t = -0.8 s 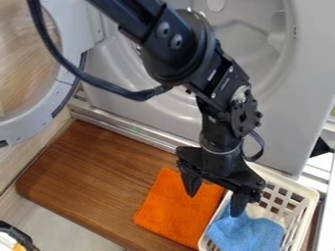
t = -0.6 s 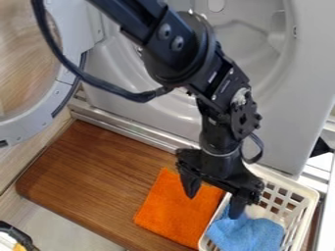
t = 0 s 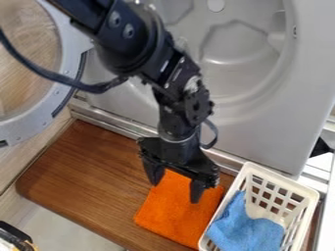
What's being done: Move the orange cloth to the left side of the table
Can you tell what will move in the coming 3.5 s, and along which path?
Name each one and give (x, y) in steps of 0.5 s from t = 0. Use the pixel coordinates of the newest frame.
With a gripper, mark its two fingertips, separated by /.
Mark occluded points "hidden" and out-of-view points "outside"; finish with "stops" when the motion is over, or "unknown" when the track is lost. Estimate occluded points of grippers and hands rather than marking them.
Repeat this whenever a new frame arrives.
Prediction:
orange cloth: (179, 208) (179, 208) (179, 208) (178, 207) (171, 202) (130, 188) (127, 179) (125, 170)
black robot gripper: (155, 185)/(194, 203) (151, 198)/(187, 213) (161, 202)/(198, 218) (162, 209)/(196, 223) (155, 203)/(187, 216) (116, 192)/(147, 202) (115, 176)/(146, 185) (114, 159)/(144, 169)

